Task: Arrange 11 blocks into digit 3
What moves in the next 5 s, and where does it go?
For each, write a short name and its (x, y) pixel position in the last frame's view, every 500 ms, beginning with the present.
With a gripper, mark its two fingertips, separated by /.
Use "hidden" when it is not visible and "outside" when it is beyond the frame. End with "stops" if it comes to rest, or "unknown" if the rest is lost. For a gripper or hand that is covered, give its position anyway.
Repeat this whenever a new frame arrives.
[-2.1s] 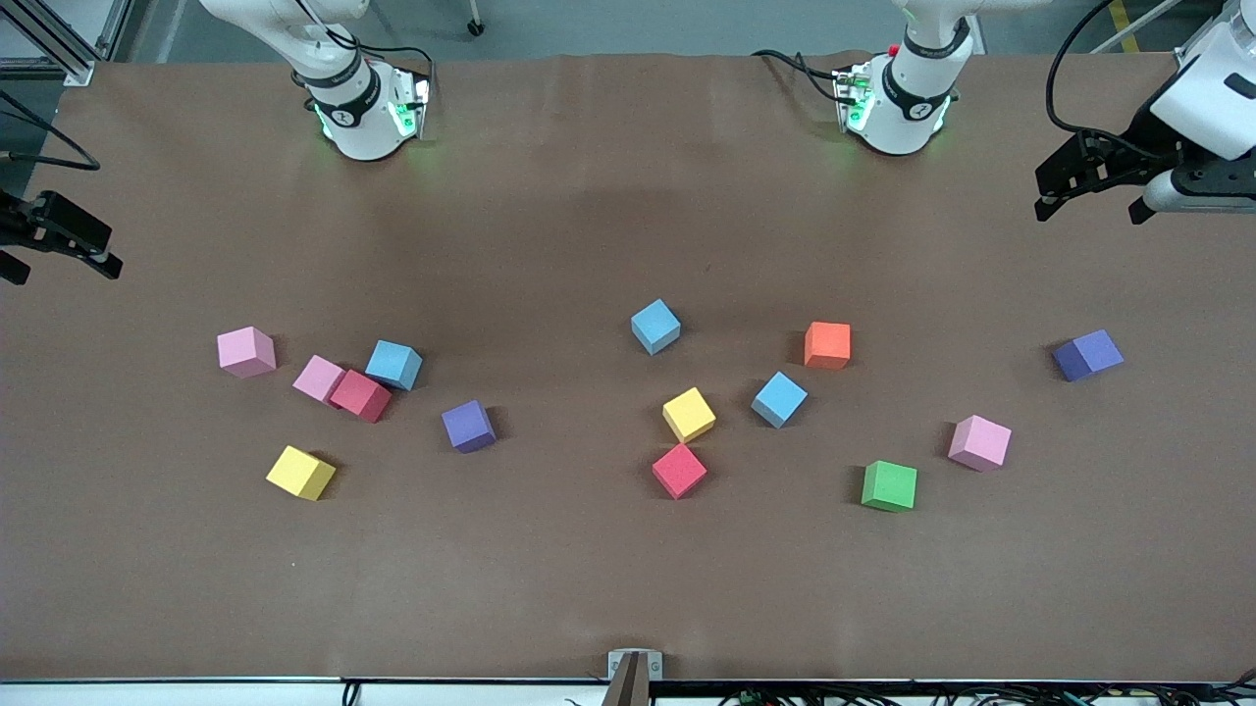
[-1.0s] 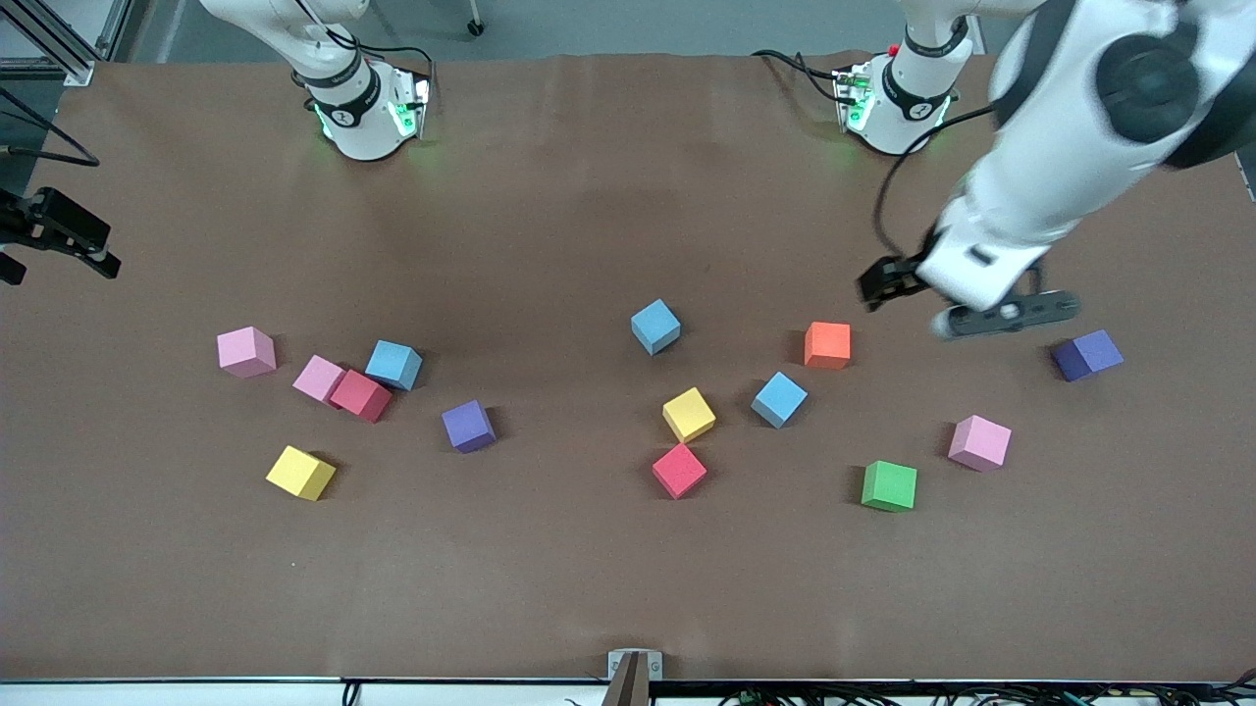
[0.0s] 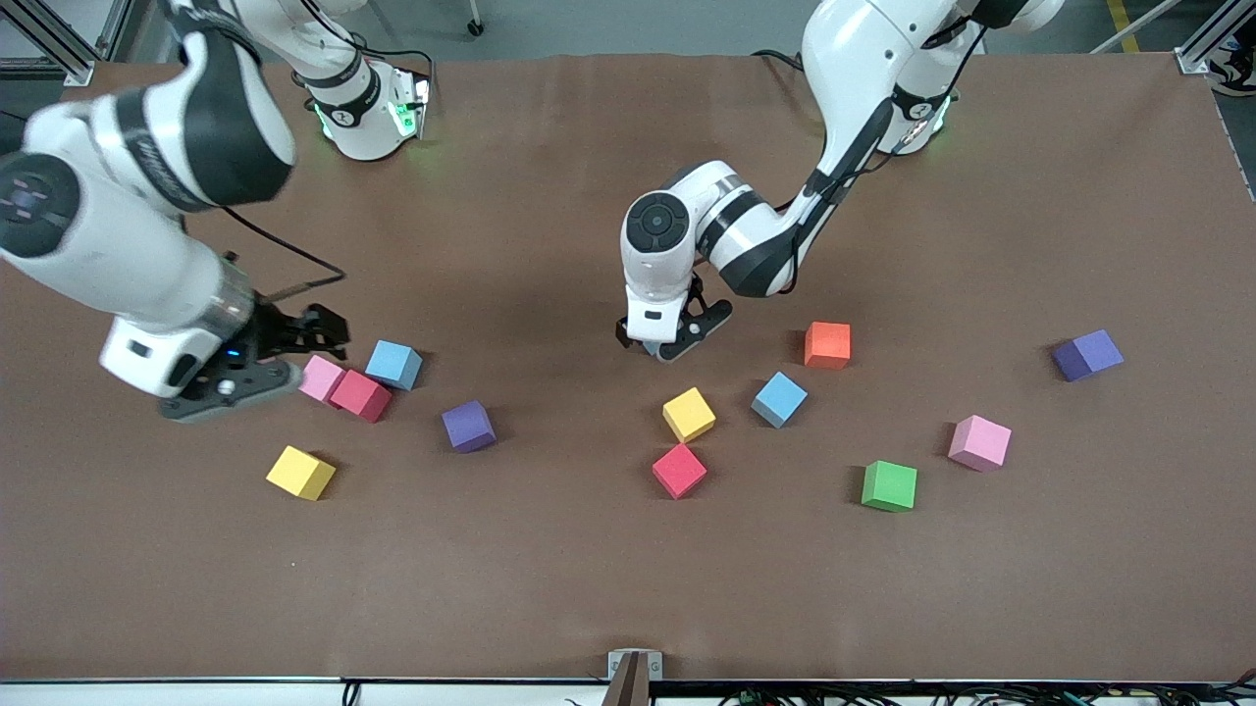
light blue block: (656, 326) (656, 326) (650, 322) (629, 303) (617, 280) stops
purple block: (467, 426) (467, 426) (467, 426) (467, 426) (467, 427) (463, 436) (448, 444) (437, 447) (437, 442) (447, 428) (458, 413)
robot's left gripper: (639, 339)/(680, 308) (641, 335)/(679, 307) (641, 335)/(667, 318) (609, 300)/(640, 294) (602, 277)/(632, 275) (595, 276)/(640, 272) (603, 275)/(657, 264) (687, 390)/(736, 362) (667, 420)/(712, 394) (665, 421)/(709, 396) (687, 429)/(713, 410)
robot's right gripper: (269, 376)/(339, 354) (369, 414)/(428, 390) (426, 426)/(478, 401) (435, 434)/(483, 410) (447, 438)/(495, 415) (443, 443)/(489, 422) (438, 451)/(468, 437) (419, 456)/(451, 443) (411, 455)/(443, 442) (403, 453)/(437, 446) (421, 426)/(454, 430)

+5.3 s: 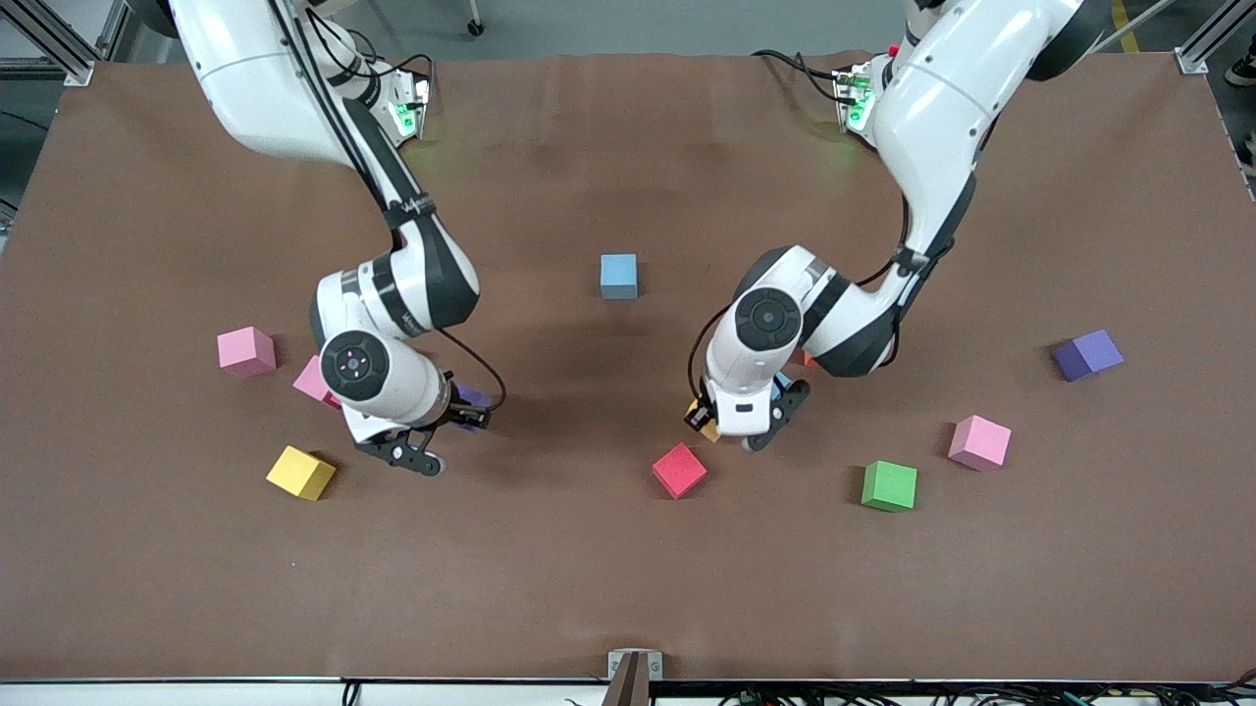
purple block: (463, 406) (495, 366) (528, 327) (557, 290) (567, 283) (576, 277) stops
yellow block: (712, 416) (695, 366) (678, 316) (661, 273) stops
robot's left gripper: (700, 420)/(720, 397) (714, 353)/(720, 324) (679, 313)/(679, 285) (656, 284)/(655, 258) (656, 285)/(655, 259) (654, 288)/(653, 262) (650, 289)/(650, 262) (650, 294)/(649, 257) (644, 302)/(643, 255) (648, 290)/(647, 242) (676, 349)/(680, 295)
robot's right gripper: (445, 407)/(476, 418) (471, 342)/(493, 366) (519, 305)/(527, 333) (550, 277)/(553, 306) (561, 266)/(562, 294) (568, 265)/(569, 292) stops

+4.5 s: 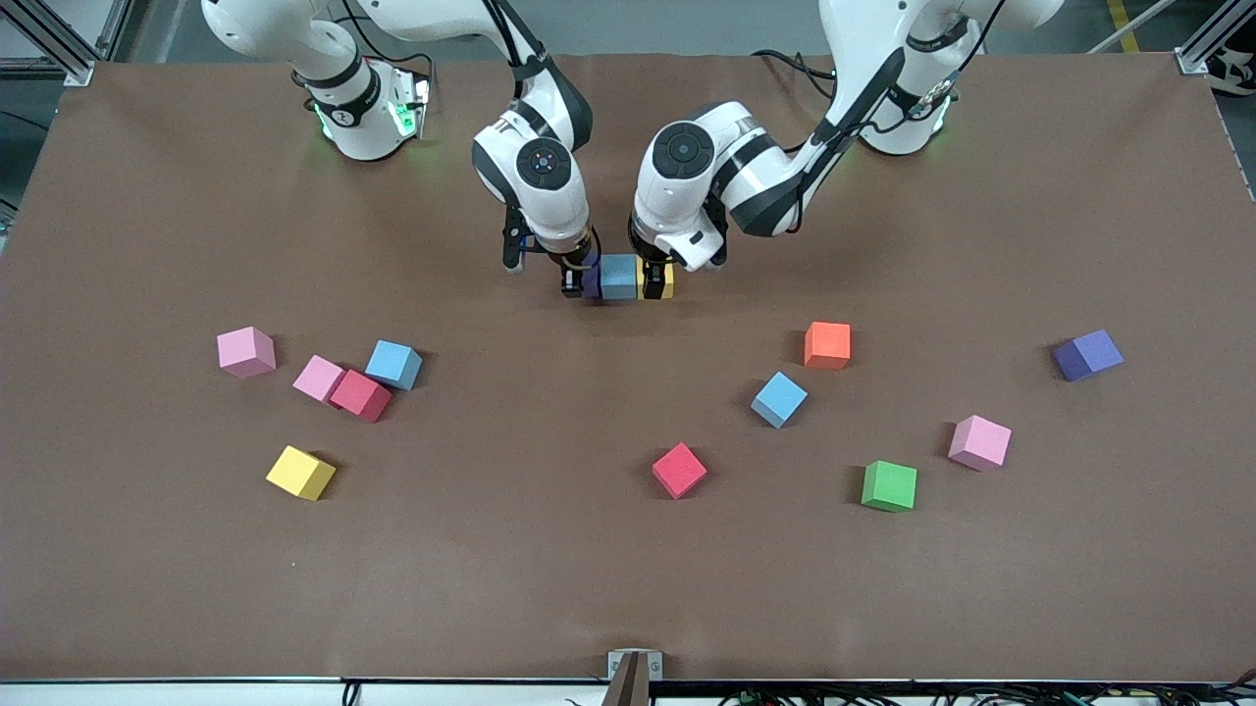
robot's left gripper: (648, 290)/(647, 242) (677, 349)/(680, 295) (739, 413)/(761, 362) (768, 433)/(803, 389) (828, 472)/(875, 436) (955, 440)/(1018, 411) (1086, 387)/(1165, 359) (1124, 317)/(1210, 289) (1118, 266)/(1203, 249) (1056, 233)/(1139, 224) (1052, 243)/(1135, 234)
robot's right gripper: (577, 261)/(577, 289) (578, 261)/(577, 289) (578, 261)/(577, 289) (574, 256)/(573, 298) (575, 257)/(572, 302) (575, 245)/(574, 291) (537, 234)/(554, 281) (438, 282)/(480, 313) (351, 329)/(404, 347) (331, 368)/(384, 378) (358, 367)/(406, 379)

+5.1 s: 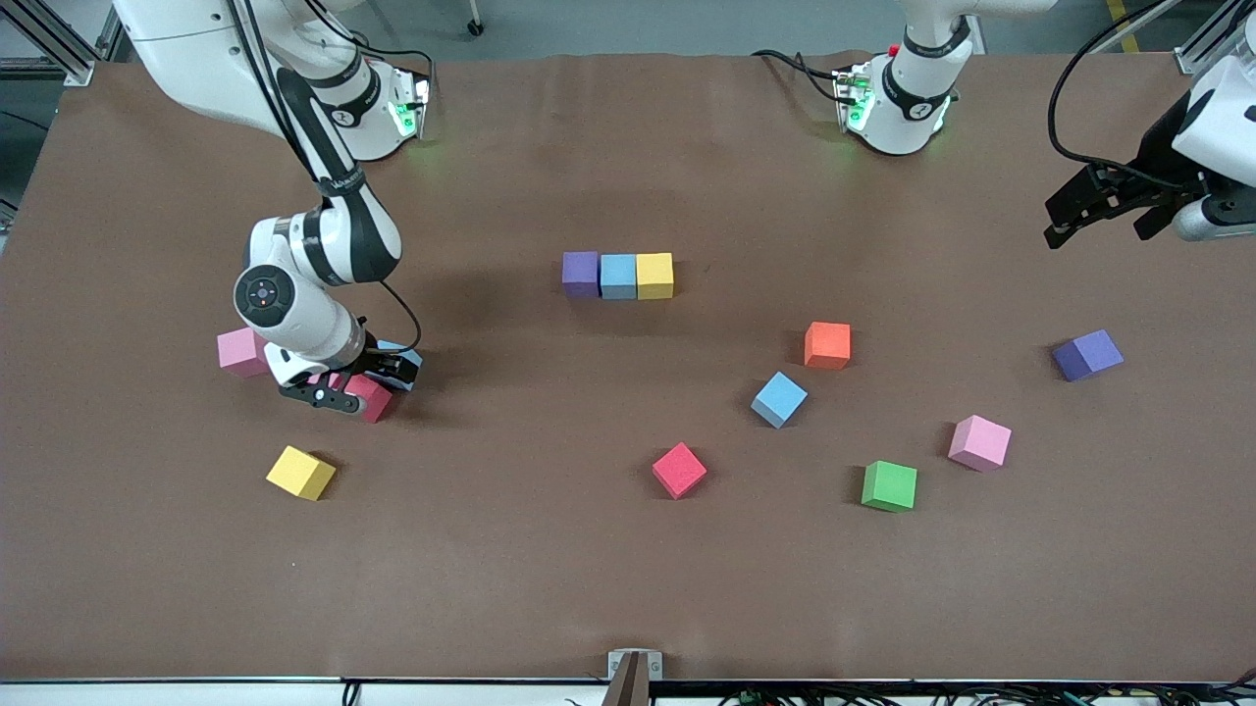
light blue block: (392, 365) (396, 366) (441, 359) (536, 341) (565, 336) (574, 326) (578, 320) (579, 314) stops
robot's left gripper: (1051, 243)/(1134, 234) (1051, 243)/(1133, 234) (1050, 242)/(1133, 234) (1053, 242)/(1136, 234) (1057, 246)/(1139, 238) (1060, 256)/(1142, 248) (1060, 260)/(1142, 252) (1057, 260)/(1139, 253) (1049, 261)/(1131, 256) (1039, 271)/(1119, 266) (1042, 270)/(1122, 265)
robot's right gripper: (359, 366)/(407, 377) (378, 367)/(413, 375) (424, 360)/(454, 363) (518, 339)/(551, 339) (550, 342)/(581, 340) (561, 331)/(592, 330) (562, 328)/(592, 327) (566, 323)/(596, 322) (566, 321)/(596, 320) (566, 315)/(596, 313) (563, 312)/(598, 310)

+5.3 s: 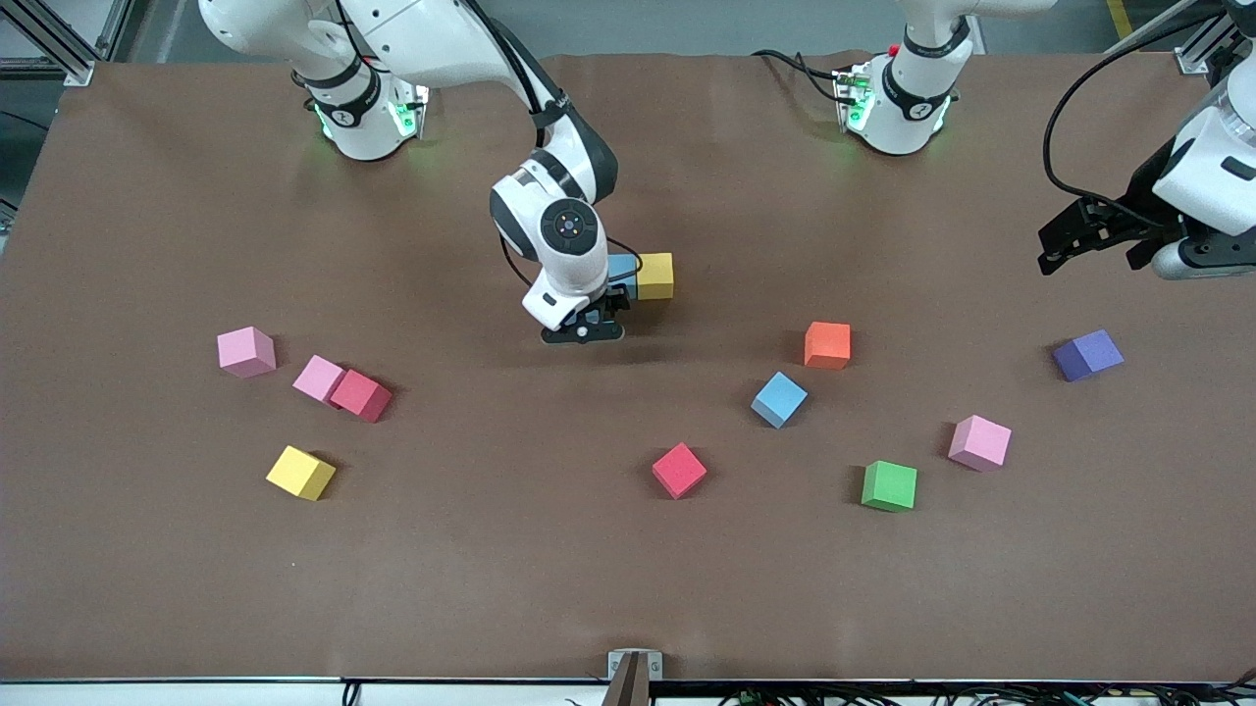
yellow block: (300, 473) (300, 473) (300, 473) (300, 473) (300, 473) (300, 473) (303, 473) (309, 473) (379, 462) (484, 445) (521, 416)
robot's left gripper: (1045, 269)/(1126, 263) (1049, 267)/(1131, 261) (1050, 267)/(1131, 261) (1050, 267)/(1131, 261) (1050, 267)/(1132, 261) (1053, 267)/(1135, 261) (1063, 267)/(1143, 260) (1063, 267)/(1144, 260) (1063, 267)/(1144, 260) (1055, 275)/(1134, 268) (1009, 323)/(1083, 318)
robot's right gripper: (560, 315)/(610, 312) (515, 346)/(569, 350) (389, 392)/(442, 406) (272, 421)/(323, 442) (233, 455)/(280, 480) (253, 462)/(296, 489) (271, 459)/(313, 485) (285, 466)/(312, 483) (339, 475)/(370, 487) (461, 443)/(495, 450) (530, 413)/(563, 415)

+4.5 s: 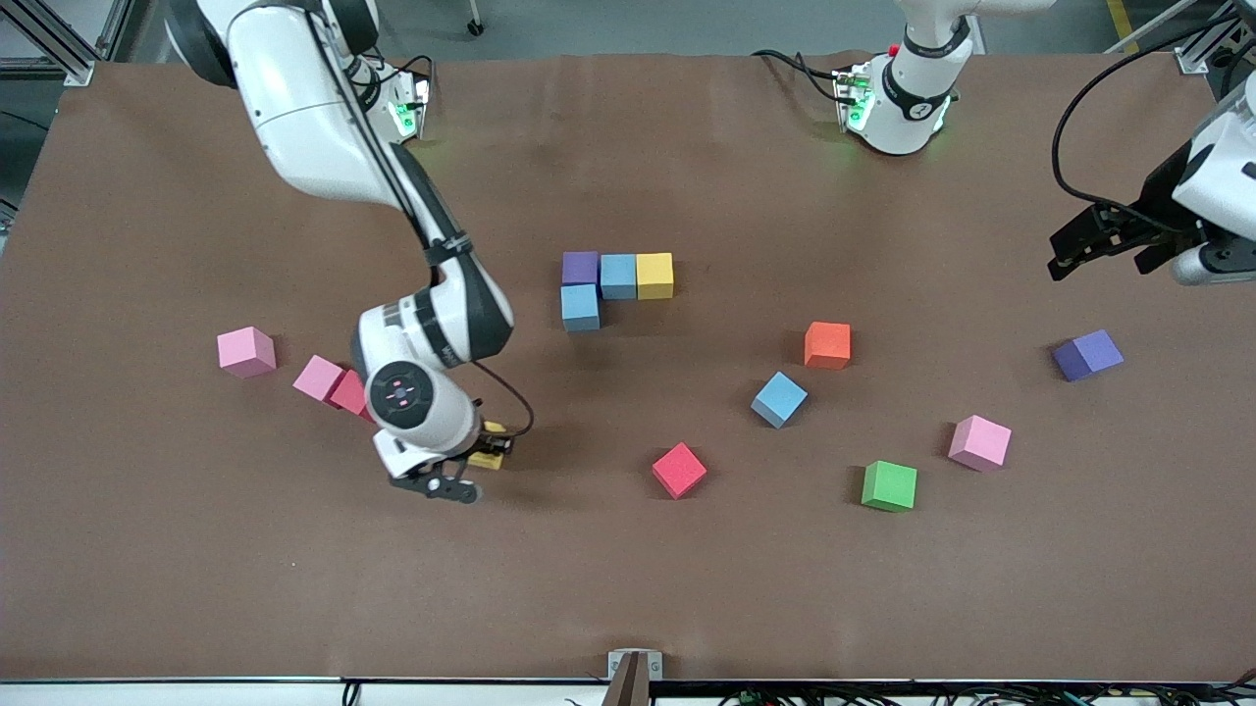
yellow block: (485, 445) (521, 416) (557, 386) (579, 364) (579, 352) stops
robot's left gripper: (1055, 275)/(1134, 268) (1009, 323)/(1082, 318) (973, 339)/(1043, 335) (926, 360)/(991, 352) (923, 364)/(988, 357) (912, 372)/(974, 365) (900, 373)/(961, 367) (892, 374)/(952, 367) (857, 384)/(913, 371) (834, 397)/(886, 378) (811, 399)/(859, 373)
robot's right gripper: (462, 443)/(495, 450) (530, 413)/(564, 415) (560, 381)/(593, 380) (563, 363)/(596, 362) (563, 352)/(595, 350) (564, 347)/(596, 345) (557, 346)/(605, 342) (556, 367)/(612, 364) (470, 393)/(532, 396) (357, 434)/(421, 431) (260, 454)/(324, 448)

